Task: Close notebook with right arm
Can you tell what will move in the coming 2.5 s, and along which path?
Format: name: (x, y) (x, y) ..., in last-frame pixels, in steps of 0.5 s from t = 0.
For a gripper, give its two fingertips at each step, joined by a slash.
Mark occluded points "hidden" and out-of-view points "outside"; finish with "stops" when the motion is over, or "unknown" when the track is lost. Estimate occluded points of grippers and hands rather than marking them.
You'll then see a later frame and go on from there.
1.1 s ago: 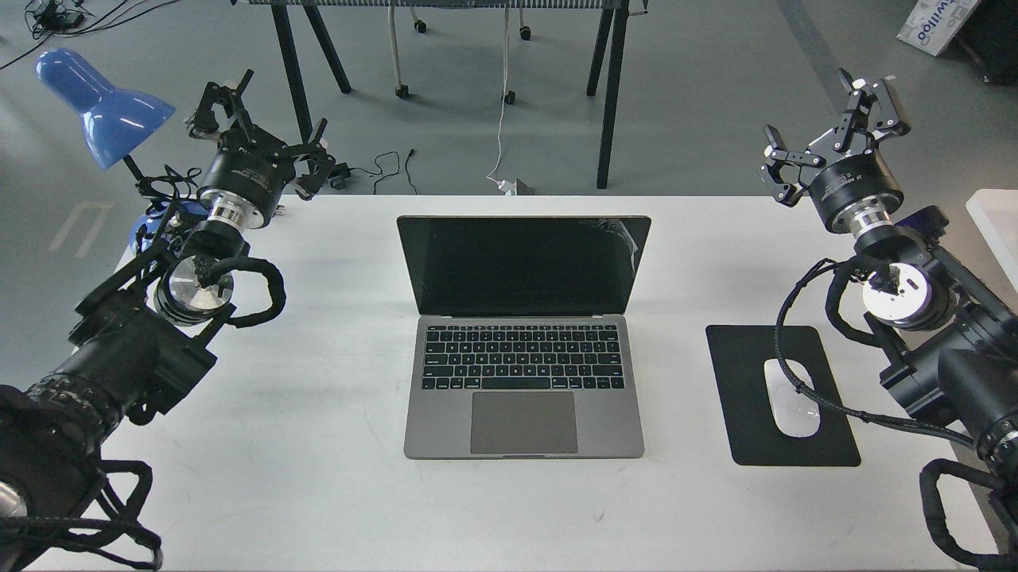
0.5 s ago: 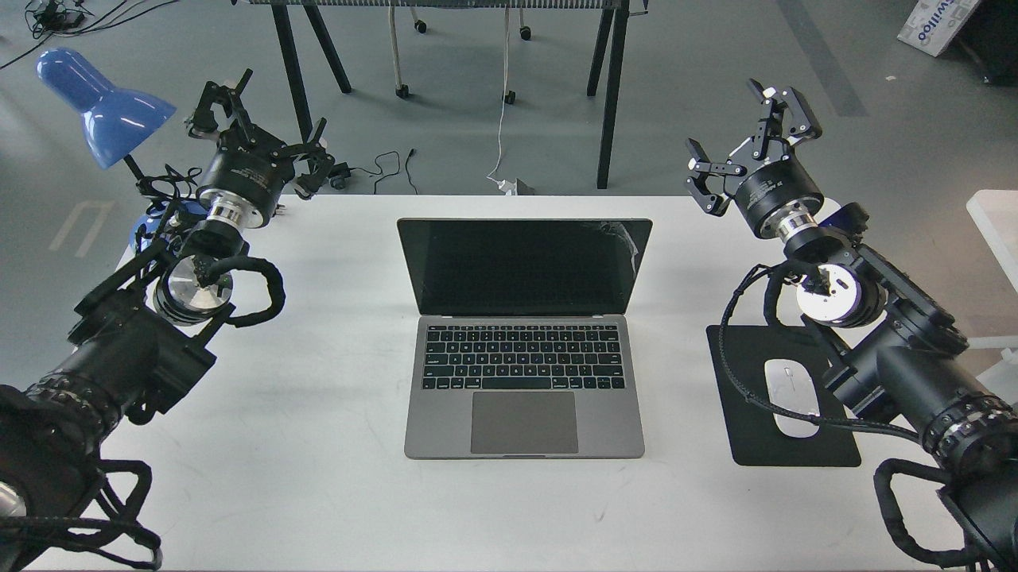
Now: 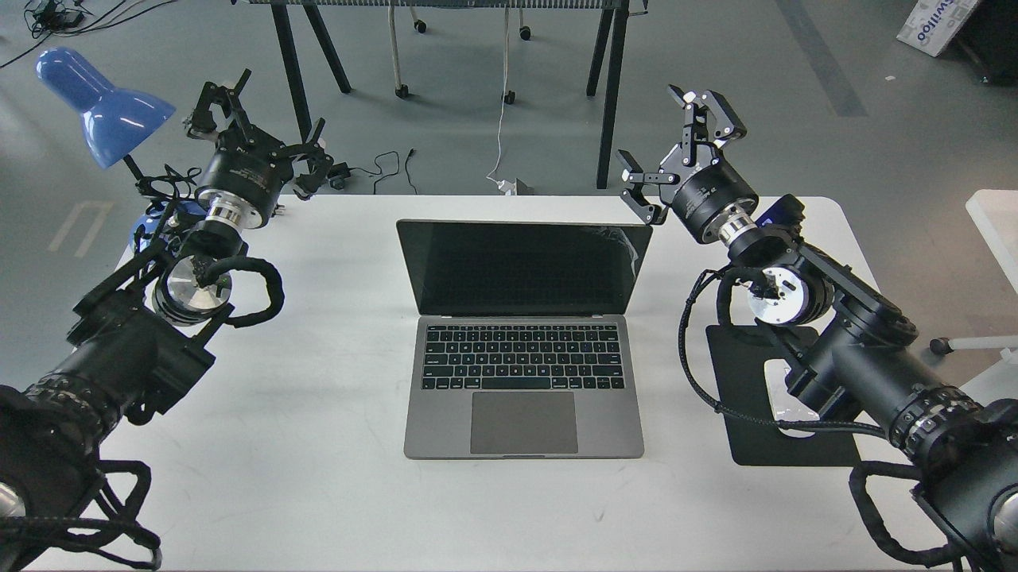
grey laptop: (523, 340) (523, 386) stops
robot's right gripper: (658, 97)/(613, 157) (617, 186)/(585, 248) (589, 312)/(579, 373) (588, 344)/(584, 404) (706, 114)/(658, 176) (848, 64)/(769, 112)

